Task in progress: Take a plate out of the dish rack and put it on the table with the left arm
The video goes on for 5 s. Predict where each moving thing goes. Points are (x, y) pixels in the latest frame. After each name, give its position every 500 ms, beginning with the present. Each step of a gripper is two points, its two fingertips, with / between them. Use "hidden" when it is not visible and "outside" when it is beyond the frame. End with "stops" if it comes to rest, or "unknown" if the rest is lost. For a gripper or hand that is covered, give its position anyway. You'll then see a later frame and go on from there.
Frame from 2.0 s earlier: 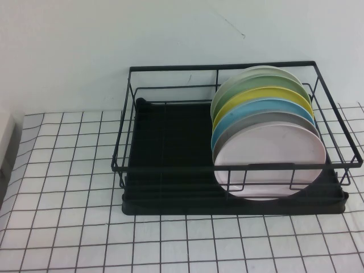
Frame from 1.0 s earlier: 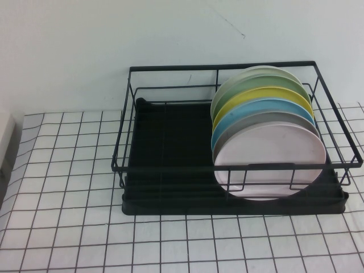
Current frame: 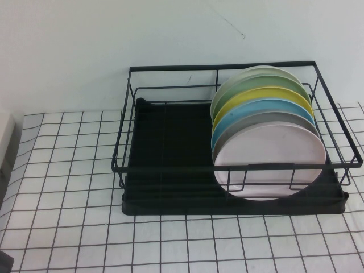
pink plate: (270, 161) (270, 161) (270, 161) (270, 161) (270, 161) (270, 161) (270, 158) (277, 130) (284, 122) (269, 219) (266, 248)
robot's left gripper: (7, 251)/(7, 251) (12, 250)/(12, 250) (81, 189)/(81, 189) (168, 112)/(168, 112) (241, 112)/(250, 128) (251, 118)/(258, 133) (252, 122)/(257, 132) (263, 88)/(266, 93) (264, 48)/(268, 50) (239, 171)/(242, 173) (238, 214)/(242, 215)

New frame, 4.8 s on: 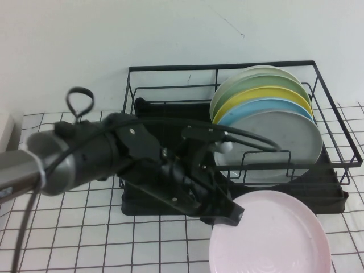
pink plate: (270, 245) (262, 252) (261, 258) (261, 262) stops
robot's left gripper: (241, 206)/(245, 207) (232, 217)/(238, 219) (232, 198)/(246, 206) (243, 163)/(243, 163) (199, 162)/(199, 162) (138, 209)/(138, 209) (114, 219)/(114, 219) (1, 237)/(1, 237) outside stops

